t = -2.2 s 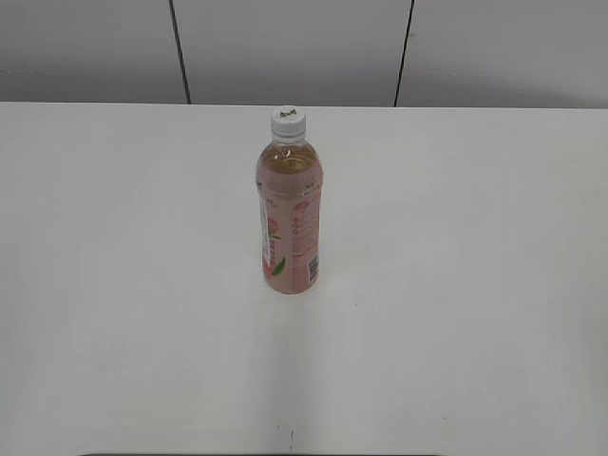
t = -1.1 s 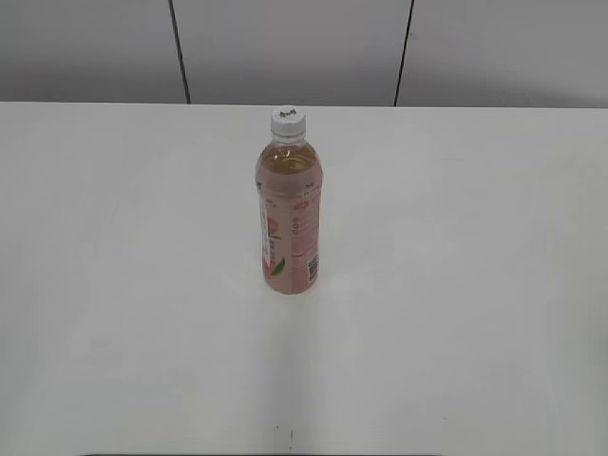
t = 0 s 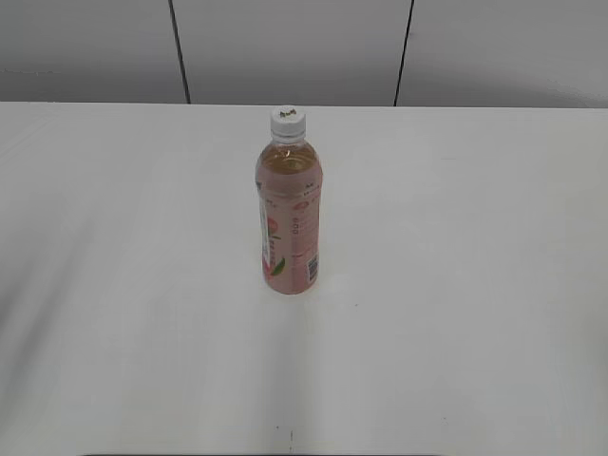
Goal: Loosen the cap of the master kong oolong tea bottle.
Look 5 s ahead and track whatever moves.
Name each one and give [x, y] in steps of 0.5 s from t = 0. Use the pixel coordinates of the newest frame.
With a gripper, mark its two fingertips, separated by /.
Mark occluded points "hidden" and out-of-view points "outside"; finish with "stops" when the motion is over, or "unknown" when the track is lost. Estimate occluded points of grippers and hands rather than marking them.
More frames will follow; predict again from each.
robot's left gripper: outside outside outside outside [58, 190]/[113, 214] [149, 199]/[193, 227] [213, 230]/[248, 261] [253, 174]/[287, 208] [264, 210]/[295, 243] [276, 188]/[307, 218] [292, 182]/[324, 209]

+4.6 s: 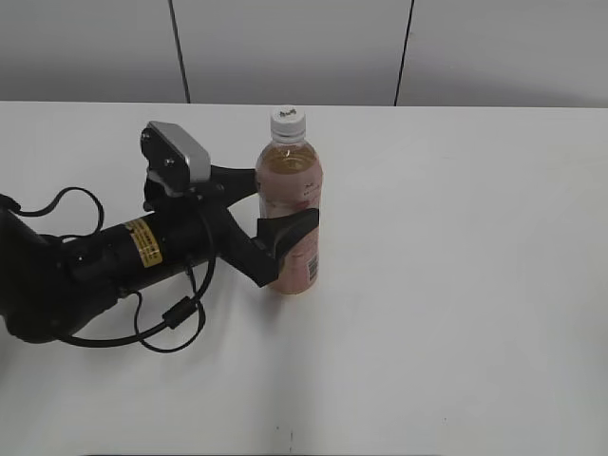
pink oolong tea bottle: [290, 209] [289, 209] [288, 208] [290, 211] [285, 212] [280, 214] [271, 214] [261, 215] stops
white bottle cap: [288, 121] [287, 120] [284, 117] [289, 123] [292, 126] [295, 130] [296, 134] [297, 140] stops
robot's left gripper: [280, 186]/[311, 214] [290, 183]/[322, 208] [295, 188]/[318, 207] [301, 193]/[323, 214] [299, 197]/[321, 219] [289, 194]/[311, 218] [284, 195]/[303, 223] [274, 193]/[292, 223] [273, 193]/[290, 224] stops
robot's right gripper: outside outside outside outside outside outside [499, 160]/[535, 167] [330, 96]/[377, 122] [287, 118]/[333, 147] [274, 125]/[317, 156] [280, 137]/[310, 158]

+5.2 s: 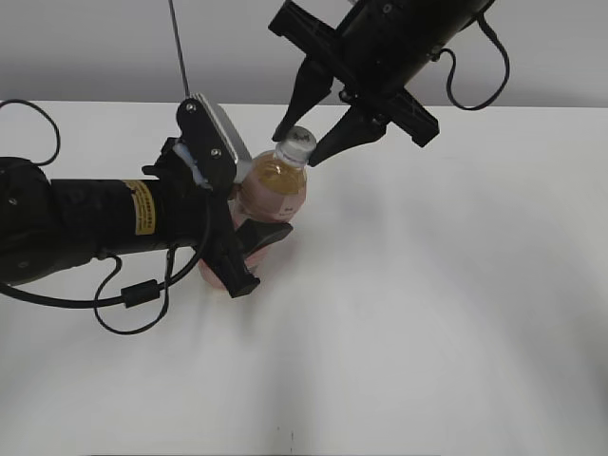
pink oolong tea bottle: [257, 215] [257, 215] [257, 215] [256, 213] [251, 209] [257, 205] [257, 208] [257, 208] [258, 201] [261, 196] [262, 196]
white bottle cap: [296, 144] [296, 144] [296, 144] [293, 141] [287, 133] [293, 131] [294, 136] [292, 135] [291, 125] [293, 119] [294, 120]
robot's left gripper: [269, 194]/[286, 225] [270, 193]/[287, 224] [270, 192]/[287, 223] [268, 192]/[285, 223] [264, 189]/[282, 219] [269, 185]/[287, 216] [267, 191]/[285, 221] [267, 191]/[285, 222] [270, 178]/[290, 208] stops
robot's right gripper: [283, 139]/[309, 157] [284, 142]/[310, 152] [296, 155]/[303, 139] [307, 150]/[287, 125] [300, 133]/[275, 118] [305, 130]/[279, 116] [324, 149]/[279, 114] [302, 93]/[296, 42] [283, 74]/[334, 105] [264, 106]/[309, 147] [268, 112]/[301, 142]

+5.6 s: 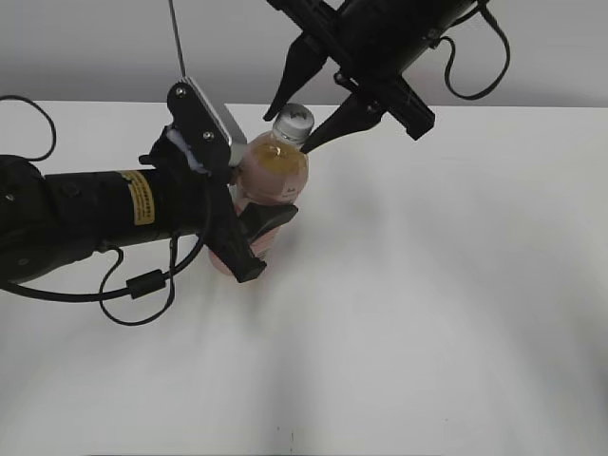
pink oolong tea bottle: [262, 197] [266, 191] [265, 196] [265, 196] [263, 194] [262, 184] [271, 179] [287, 186] [298, 200] [299, 216] [299, 217]
white bottle cap: [295, 122] [306, 113] [307, 122] [306, 118] [303, 113] [299, 95] [318, 77] hidden hidden hidden hidden
robot's left gripper: [272, 176]/[291, 206] [277, 171]/[296, 201] [276, 175]/[295, 206] [277, 174]/[296, 205] [276, 174]/[295, 204] [273, 164]/[295, 192] [276, 159]/[297, 187] [301, 147]/[324, 169] [305, 173]/[327, 194] [306, 196]/[327, 217] [306, 196]/[327, 217]
robot's right gripper: [274, 119]/[303, 143] [294, 109]/[322, 127] [296, 124]/[323, 131] [309, 137]/[311, 118] [317, 132]/[296, 107] [305, 117]/[284, 91] [335, 97]/[317, 70] [384, 86]/[389, 66] [474, 200]/[489, 190] [477, 249]/[495, 240] [473, 281]/[494, 270]

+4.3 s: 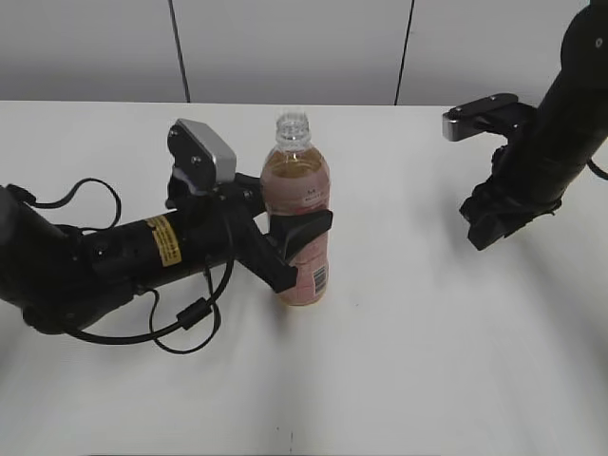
robot's left gripper: [305, 195]/[327, 216] [306, 196]/[327, 217] [306, 196]/[327, 217] [305, 186]/[333, 214] [311, 191]/[338, 221] [262, 225]/[289, 250] [209, 198]/[243, 216] [109, 140]/[150, 142] [15, 175]/[59, 170] outside outside
robot's right gripper: [480, 245]/[497, 236] [474, 273]/[491, 265] [469, 288]/[503, 273] [472, 288]/[507, 274] [478, 274]/[515, 260] [482, 280]/[519, 266] [506, 245]/[548, 232] [591, 247]/outside outside outside outside

